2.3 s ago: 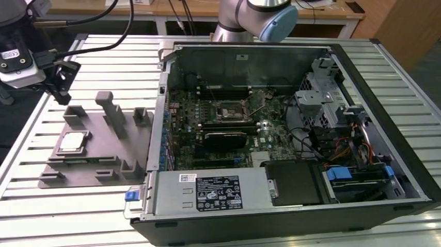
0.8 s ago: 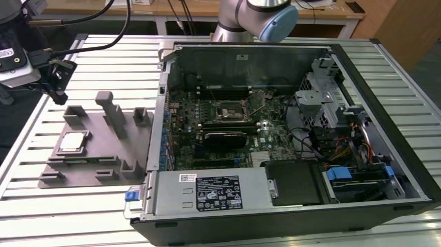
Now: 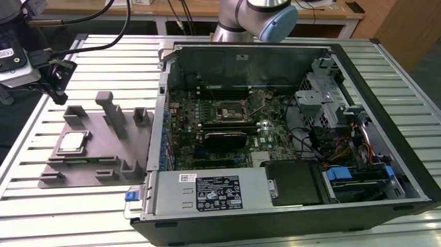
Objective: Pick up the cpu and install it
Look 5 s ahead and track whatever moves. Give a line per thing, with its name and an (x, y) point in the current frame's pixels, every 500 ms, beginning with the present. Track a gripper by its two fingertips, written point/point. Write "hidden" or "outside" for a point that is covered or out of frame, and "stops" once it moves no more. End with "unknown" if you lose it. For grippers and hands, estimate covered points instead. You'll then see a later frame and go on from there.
gripper: (66, 104)/(66, 104) (66, 104)/(66, 104) (64, 104)/(64, 104) (61, 106)/(61, 106) (60, 107)/(60, 107) (61, 109)/(60, 109) (61, 110)/(60, 110) (61, 111)/(60, 111) (61, 113)/(60, 113) (60, 115)/(60, 115) (60, 117)/(60, 117)

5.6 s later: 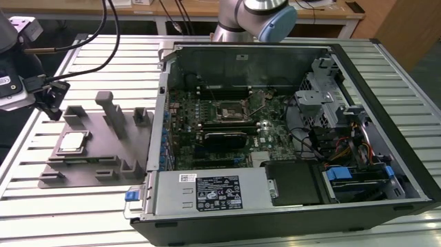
gripper: (61, 119)/(60, 119) (61, 121)/(61, 121) (61, 122)/(61, 122) (62, 124)/(62, 124) (63, 126)/(62, 126) (64, 128)/(63, 128) (65, 131)/(65, 131) (67, 133)/(67, 133) (70, 135)/(70, 135) (72, 137)/(71, 137) (73, 138)/(73, 138)

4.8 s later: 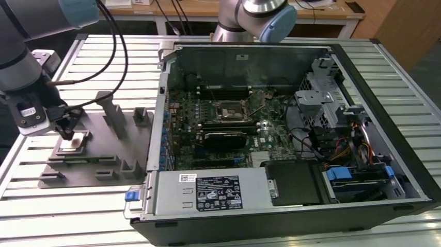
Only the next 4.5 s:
gripper: (72, 138)/(72, 138) (73, 138)/(73, 138) (73, 138)/(72, 138) (78, 139)/(67, 138) (82, 138)/(63, 138) (84, 138)/(60, 137) (85, 138)/(60, 139) (86, 139)/(61, 140) stops

